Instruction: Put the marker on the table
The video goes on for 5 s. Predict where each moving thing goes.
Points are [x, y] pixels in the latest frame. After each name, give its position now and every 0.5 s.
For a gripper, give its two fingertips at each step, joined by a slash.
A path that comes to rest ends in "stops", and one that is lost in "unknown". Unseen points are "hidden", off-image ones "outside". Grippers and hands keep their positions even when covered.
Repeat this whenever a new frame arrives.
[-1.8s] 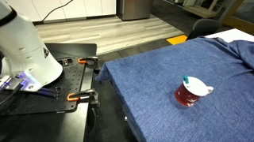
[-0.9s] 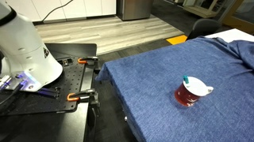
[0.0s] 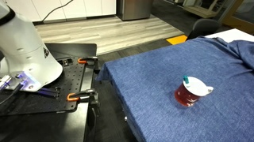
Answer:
gripper: [208, 3]/outside [199, 31]/[201, 14] [192, 52]/[200, 35] [186, 63]/[195, 46] [185, 64]/[194, 47] [182, 68]/[193, 52] [183, 73]/[196, 59] [184, 83]/[197, 70] [187, 86]/[195, 78] [191, 84]/[198, 78] [191, 86]/[197, 80]

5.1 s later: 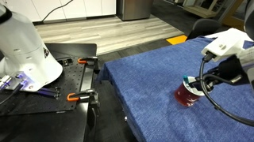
green and white marker: [189, 89] [189, 89] [190, 87] [194, 82] [196, 69] [196, 51] [198, 43] [195, 51] [180, 69] [177, 71] [177, 71]
gripper: [190, 86]/[196, 80] [187, 88]/[193, 82] [188, 86]/[190, 84] [191, 84]/[194, 82] [195, 68]/[197, 65] [192, 46]/[193, 44] [197, 38]/[196, 36] [194, 50]/[193, 48] [181, 63]/[181, 61] [180, 65]/[179, 58] [188, 55]/[187, 46]

